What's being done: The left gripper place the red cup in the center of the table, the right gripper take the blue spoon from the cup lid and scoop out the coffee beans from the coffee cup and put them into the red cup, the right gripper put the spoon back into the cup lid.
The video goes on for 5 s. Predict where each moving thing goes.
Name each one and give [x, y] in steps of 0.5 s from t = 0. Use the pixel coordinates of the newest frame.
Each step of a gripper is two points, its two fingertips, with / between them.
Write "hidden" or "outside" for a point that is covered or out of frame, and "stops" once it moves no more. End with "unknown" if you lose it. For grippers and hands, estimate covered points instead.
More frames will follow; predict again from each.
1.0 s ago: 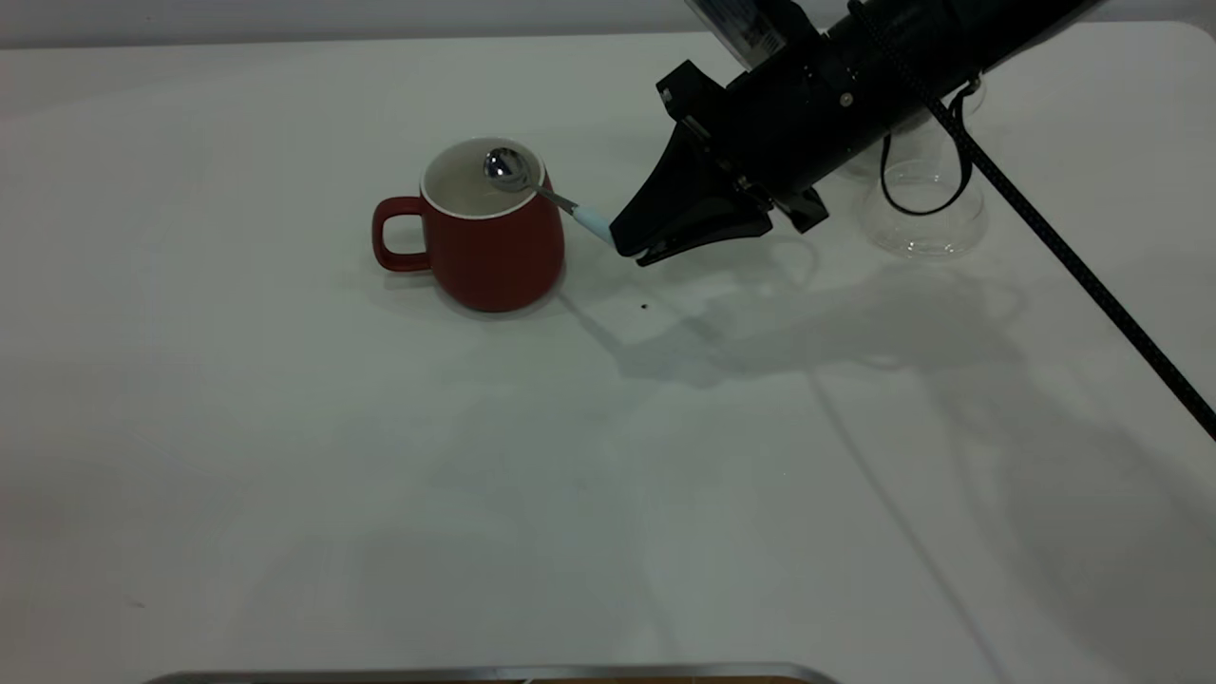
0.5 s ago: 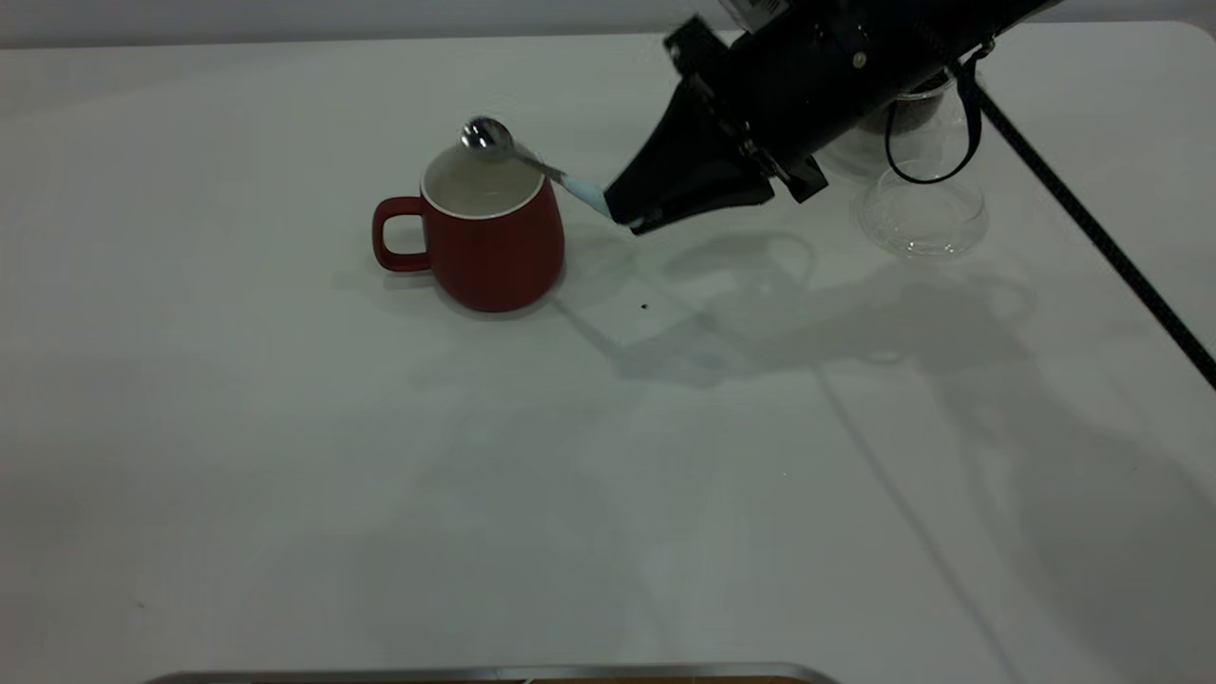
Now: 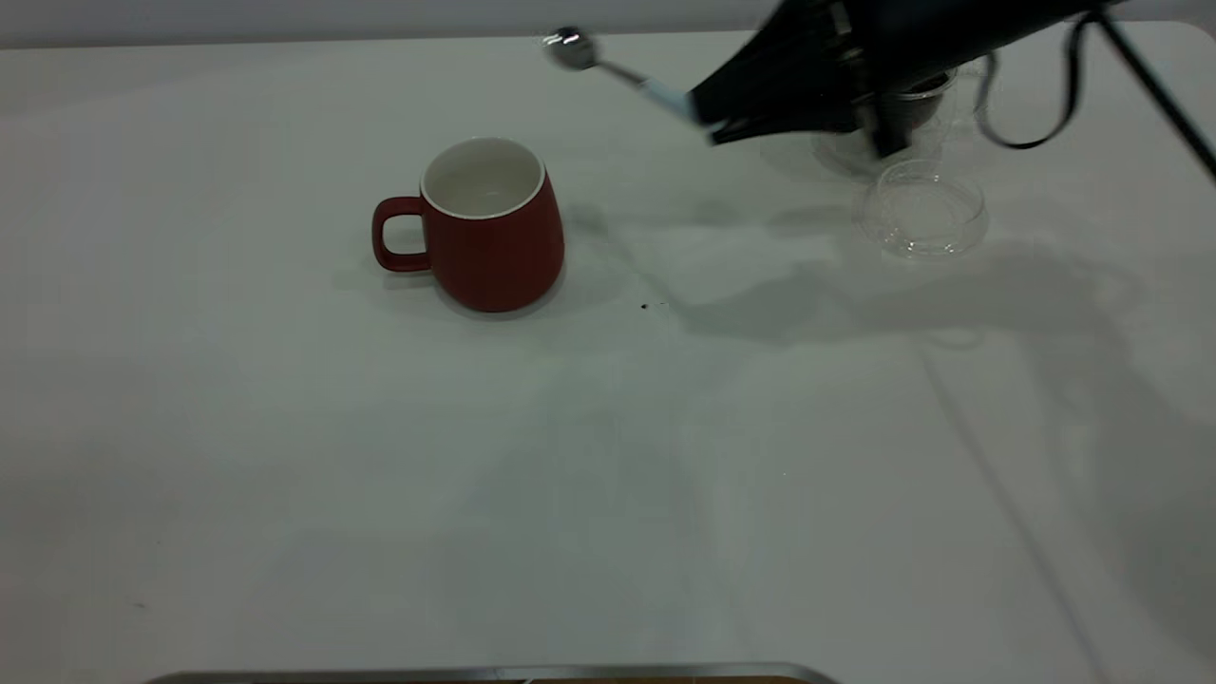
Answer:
metal spoon with light blue handle: [621, 74] [859, 85] [948, 137] [974, 175] [999, 184] [1000, 173] [996, 168] [994, 171] [989, 184] stops
clear glass cup lid: [925, 209] [925, 209] [925, 209] [925, 209] [922, 209] [958, 196] [967, 187] [973, 181] stops
robot's right gripper: [711, 106]/[717, 118] [934, 101]/[939, 114] [1020, 143]/[1026, 157] [1029, 176]/[1037, 189] [1052, 185]/[1061, 197] [1046, 175]/[1055, 186] [1031, 171]/[1040, 182] [1028, 191]/[1037, 202] [1022, 182]/[1044, 211] [1058, 166]/[1095, 198] outside

